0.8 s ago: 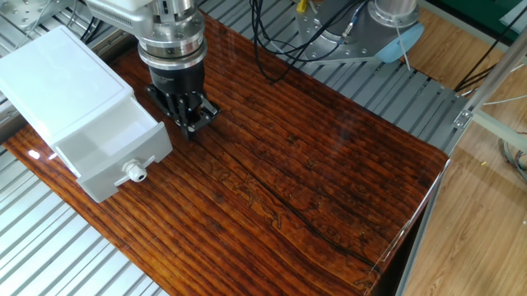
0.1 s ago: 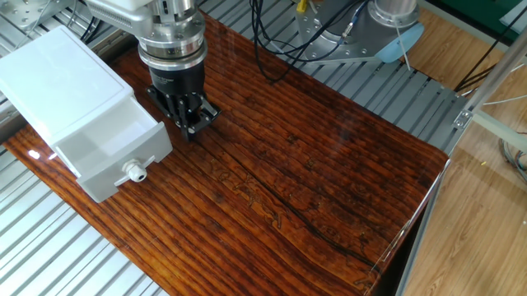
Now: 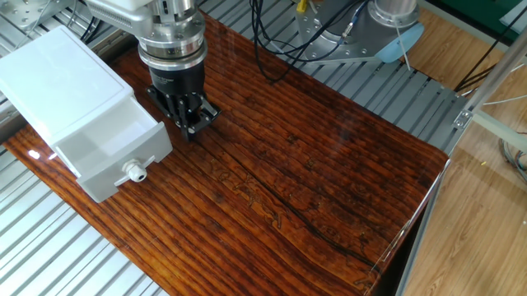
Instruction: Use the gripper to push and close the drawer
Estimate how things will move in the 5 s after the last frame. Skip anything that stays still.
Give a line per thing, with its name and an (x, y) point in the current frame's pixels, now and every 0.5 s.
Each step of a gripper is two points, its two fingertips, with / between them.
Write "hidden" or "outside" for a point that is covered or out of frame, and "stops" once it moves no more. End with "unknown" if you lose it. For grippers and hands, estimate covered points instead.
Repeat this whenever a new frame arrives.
white plastic drawer with white knob: (93, 125) (93, 125) (93, 125) (93, 125) (93, 125) (93, 125) (93, 125) (92, 123) (89, 119) (84, 114) (82, 110)
gripper: (189, 136)/(189, 136) (189, 137)/(189, 137) (189, 138)/(189, 138) (189, 138)/(188, 138) (192, 132)/(191, 132) (192, 129)/(192, 129) (180, 131)/(180, 130) (166, 131)/(166, 130) (158, 131)/(158, 130) (146, 127)/(146, 126) (141, 125)/(141, 124)

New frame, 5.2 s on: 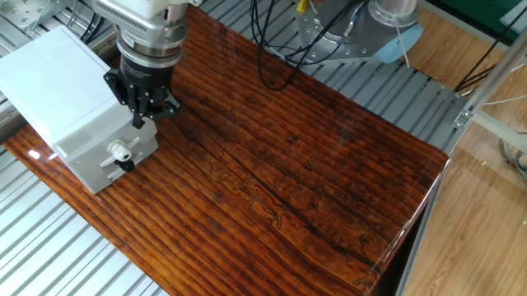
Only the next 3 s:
white plastic drawer with white knob: (81, 109) (77, 104) (72, 99) stops
gripper: (139, 124)/(139, 124) (140, 116)/(139, 116) (137, 111)/(136, 111) (132, 108)/(131, 108) (146, 114)/(145, 114) (162, 113)/(162, 113) (175, 114)/(174, 113)

